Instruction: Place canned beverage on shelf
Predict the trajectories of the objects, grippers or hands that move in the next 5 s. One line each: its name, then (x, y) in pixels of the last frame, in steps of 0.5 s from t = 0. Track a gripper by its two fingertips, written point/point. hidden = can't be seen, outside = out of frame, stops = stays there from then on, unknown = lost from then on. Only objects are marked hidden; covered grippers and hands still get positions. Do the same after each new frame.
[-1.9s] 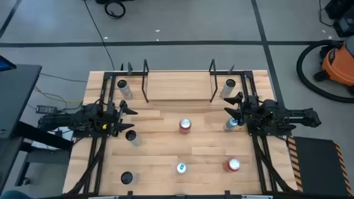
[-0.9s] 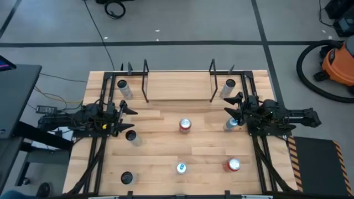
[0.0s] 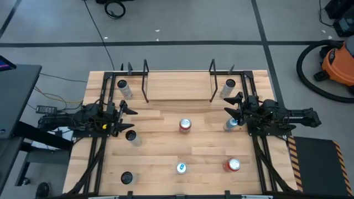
robot's right gripper: (224, 107)/(223, 99) (224, 107)/(223, 99) (224, 107)/(223, 99) (224, 107)/(223, 99) (224, 107)/(223, 99) (224, 107)/(223, 99) (224, 107)/(223, 99) (224, 107)/(223, 99) (224, 107)/(223, 99) (224, 104)/(224, 96) (228, 101)/(228, 92)

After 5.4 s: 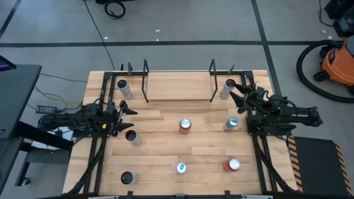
silver can with black top: (227, 89) (227, 89) (227, 89) (227, 89) (227, 89) (227, 89) (227, 87) (227, 84) (227, 82) (221, 72) (213, 60)
robot's left gripper: (137, 114)/(133, 125) (136, 111)/(133, 122) (132, 105)/(130, 116) stops
robot's right gripper: (230, 91)/(234, 83) (233, 81)/(241, 75) (229, 74)/(239, 69) (228, 75)/(238, 73) (226, 80)/(236, 77) (226, 82)/(235, 79) (226, 86)/(235, 84) (226, 87)/(235, 84) (225, 79)/(234, 75) (228, 62)/(237, 58) (215, 55)/(223, 51)

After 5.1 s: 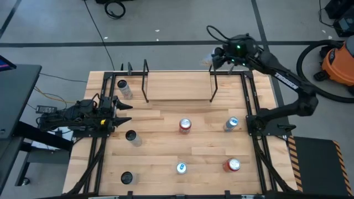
silver can with black top: (212, 57) (203, 63) (203, 68) (202, 71) stops
robot's right gripper: (211, 55)/(219, 51) (200, 60)/(208, 56) (201, 67)/(208, 63) (199, 68)/(207, 64) (198, 69)/(207, 64) (198, 69)/(207, 64) (197, 70)/(206, 65) (198, 66)/(208, 61) (199, 62)/(209, 56) (192, 81)/(199, 74) (187, 105)/(191, 94)

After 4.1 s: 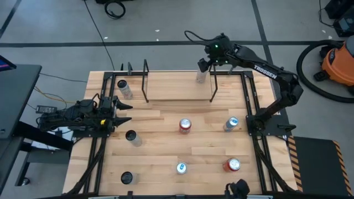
robot's right gripper: (197, 64)/(207, 58) (190, 87)/(197, 78) (187, 108)/(191, 98) (188, 123)/(191, 112) (187, 125)/(190, 114) (183, 124)/(186, 112) (183, 126)/(186, 114) (187, 128)/(189, 115) (185, 128)/(188, 116) stops

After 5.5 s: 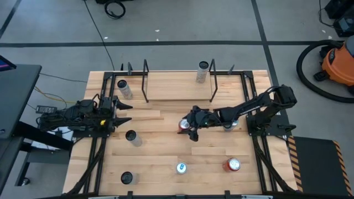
red soda can: (184, 126) (184, 124) (183, 107) (183, 97) (184, 88) (185, 79) (184, 80) (184, 82) stops
robot's right gripper: (181, 130)/(183, 119) (181, 127)/(183, 117) (178, 109)/(180, 99) (182, 86)/(186, 77) (182, 81)/(186, 72) (181, 78)/(186, 70) (180, 80)/(185, 73) (178, 82)/(183, 73) (176, 79)/(182, 70) (177, 77)/(184, 67) (192, 63)/(201, 55)

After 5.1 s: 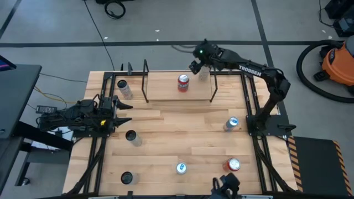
robot's right gripper: (194, 62)/(203, 55) (199, 62)/(209, 56) (200, 65)/(209, 60) (198, 69)/(207, 63) (198, 66)/(207, 60) (188, 76)/(195, 68) (182, 81)/(187, 75) (181, 82)/(184, 78) (181, 81)/(185, 78) (185, 78)/(188, 74) (187, 74)/(191, 71)

